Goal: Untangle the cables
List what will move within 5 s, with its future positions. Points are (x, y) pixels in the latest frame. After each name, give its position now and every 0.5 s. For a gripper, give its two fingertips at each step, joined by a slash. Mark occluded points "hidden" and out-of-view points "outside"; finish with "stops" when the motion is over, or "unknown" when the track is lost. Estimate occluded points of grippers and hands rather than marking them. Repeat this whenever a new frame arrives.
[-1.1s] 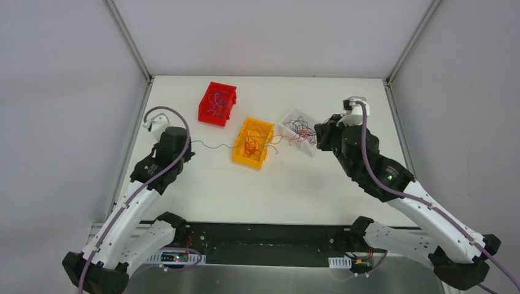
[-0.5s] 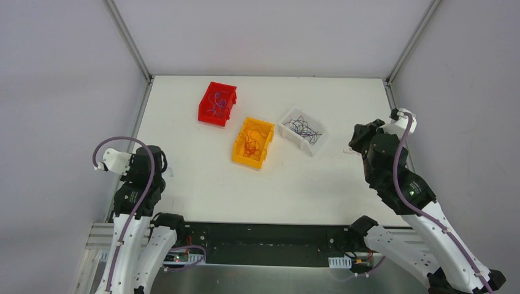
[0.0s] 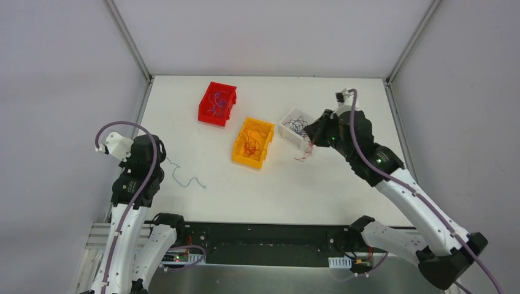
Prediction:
thin blue cable: (184, 177) hidden hidden (186, 139) (176, 131) (198, 126) (198, 121) (205, 110) (213, 99) (217, 101) (217, 104)
thin orange-red cable: (307, 149) (264, 137) (261, 139) stops
robot's left gripper: (146, 153)/(146, 153) (148, 140)/(148, 140) (156, 128)/(156, 128) (167, 118)/(167, 118) (173, 116)/(173, 116) (185, 109)/(185, 109) (194, 98)/(194, 98) (194, 69)/(194, 69) (207, 66)/(207, 66) (215, 91)/(215, 91) (221, 99)/(223, 98)
robot's right gripper: (306, 127)/(306, 127) (262, 122)/(262, 122) (252, 137)/(252, 137) (255, 134)/(255, 134) (256, 129)/(256, 129) (252, 118)/(267, 119) (275, 124)/(296, 126) (293, 135)/(314, 138) stops

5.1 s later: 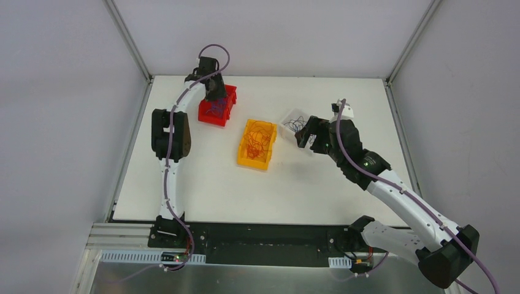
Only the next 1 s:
robot's left gripper: (217, 98)/(226, 96) (203, 94)/(224, 88) (197, 155)/(217, 147)
robot's right gripper: (297, 133)/(318, 137) (304, 133)/(325, 138) (332, 143)/(351, 152)

